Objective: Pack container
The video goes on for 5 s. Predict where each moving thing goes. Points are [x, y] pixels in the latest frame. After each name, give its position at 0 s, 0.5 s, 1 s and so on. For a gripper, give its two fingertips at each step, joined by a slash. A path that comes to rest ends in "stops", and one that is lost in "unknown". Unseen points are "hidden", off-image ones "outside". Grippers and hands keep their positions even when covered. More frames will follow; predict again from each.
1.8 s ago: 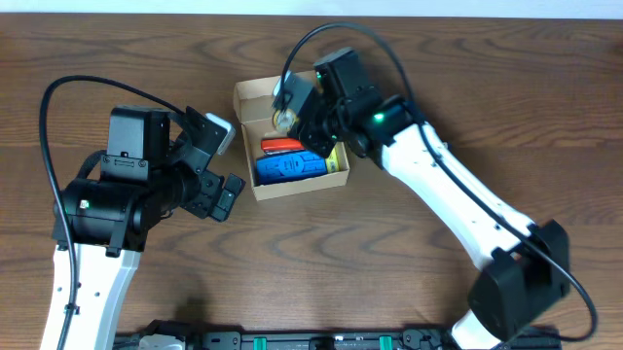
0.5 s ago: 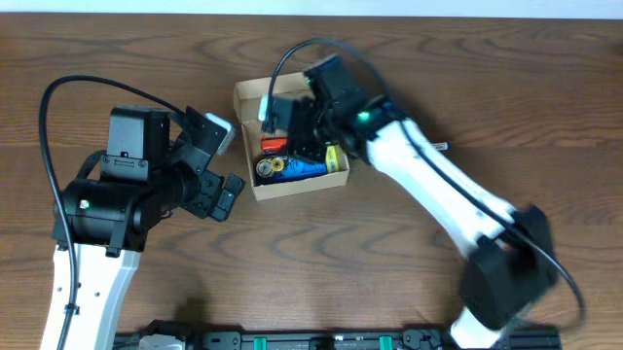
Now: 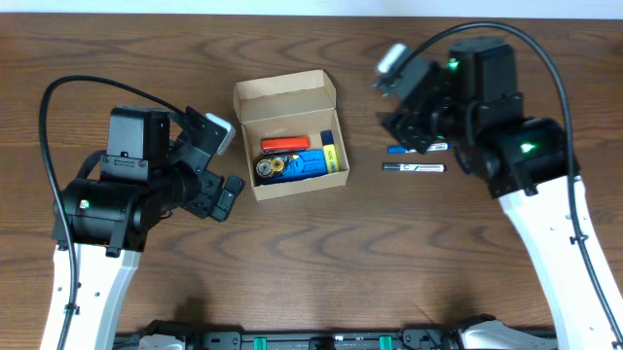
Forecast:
blue-capped marker: [419, 148] [419, 148] [419, 148] [419, 148] [418, 147] [418, 145] [418, 142] [413, 134] [380, 105] [305, 126] [305, 140]
robot's right gripper: [374, 112]/[401, 79] [422, 122]/[446, 96] [414, 143]/[431, 121] [414, 149]/[429, 128] [413, 154]/[426, 134] [412, 150]/[424, 131] [415, 145]/[419, 139] [415, 142]/[417, 140] [372, 84]/[374, 82] [301, 128]/[301, 125] [288, 158]/[287, 155]

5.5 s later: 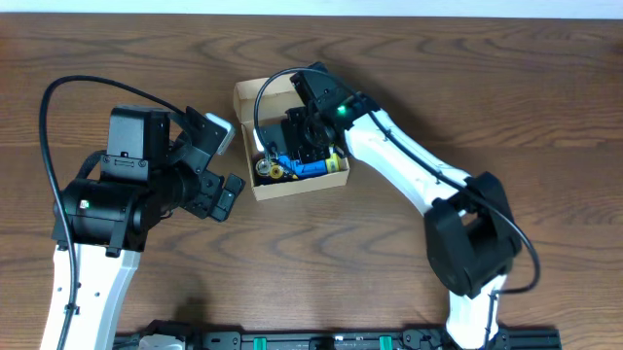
black-capped marker: hidden [414, 167] [414, 167] [414, 167] [414, 167] [414, 167] [414, 166] [405, 152] [381, 109] hidden hidden
robot's right gripper: [285, 153]/[282, 139] [321, 126]/[331, 84] [398, 138]/[428, 93] [404, 159]/[430, 125] [398, 183]/[422, 152] [397, 174]/[413, 153] [402, 165]/[404, 163] [394, 132]/[394, 132] [319, 111]/[319, 110] [291, 145]/[291, 144] [277, 161]/[277, 160]

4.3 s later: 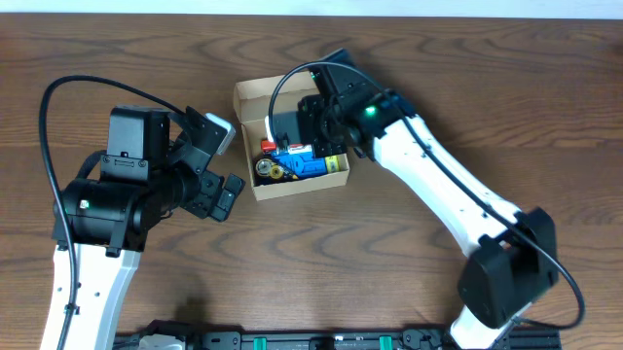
cardboard box with lid: [291, 135] [291, 135] [291, 135] [291, 135] [291, 135] [291, 135] [291, 135] [291, 135] [292, 130] [292, 111] [294, 108]
robot's left gripper: [195, 157]/[241, 184] [195, 157]/[241, 184] [195, 157]/[241, 184] [195, 157]/[241, 184] [195, 156]/[241, 183] [199, 138]/[246, 166] [174, 113]/[215, 112] [214, 126]/[214, 126] [251, 116]/[251, 116] [256, 101]/[256, 101] [258, 95]/[259, 95]
robot's right gripper: [298, 131]/[298, 130] [281, 161]/[281, 160] [276, 166]/[271, 147] [277, 141]/[277, 141] [350, 111]/[350, 111] [364, 114]/[364, 114] [362, 100]/[362, 100] [352, 92]/[352, 92] [333, 96]/[333, 96] [323, 86]/[323, 86] [325, 85]/[325, 85]

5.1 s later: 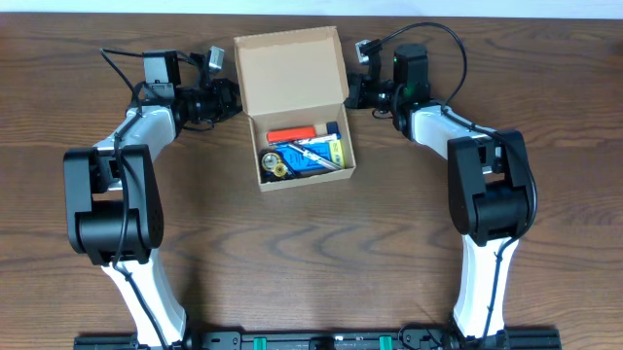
blue-capped marker: [308, 141] [309, 147] [310, 152] [311, 154] hidden hidden hidden hidden hidden hidden hidden
cardboard box with lid: [295, 108] [297, 116] [299, 125] [303, 148] [304, 157] stops
robot's left gripper: [258, 95]/[259, 95] [257, 95]/[259, 94] [257, 89]/[257, 89] [252, 98]/[253, 98] [239, 147]/[240, 148] [253, 156]/[253, 157] [265, 186]/[266, 186] [262, 185]/[263, 186] [256, 167]/[257, 167] [261, 180]/[262, 180] [247, 202]/[247, 202]
robot's right gripper: [326, 85]/[326, 85] [331, 83]/[331, 83] [330, 82]/[330, 82] [336, 74]/[336, 74] [350, 128]/[350, 128] [354, 146]/[354, 146] [346, 182]/[346, 182] [338, 173]/[338, 173] [343, 161]/[343, 161] [343, 172]/[343, 172] [368, 188]/[368, 188]

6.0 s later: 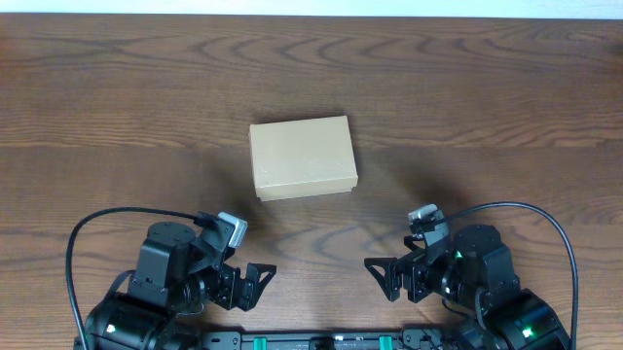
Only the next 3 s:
robot's left gripper: [236, 249]/[273, 269] [234, 248]/[272, 270] [203, 217]/[248, 232] [203, 212]/[247, 227] stops
robot's right gripper: [366, 261]/[404, 241] [366, 261]/[404, 242] [366, 261]/[404, 242] [366, 262]/[404, 242] [366, 262]/[404, 242] [377, 249]/[417, 228] [377, 246]/[418, 221]

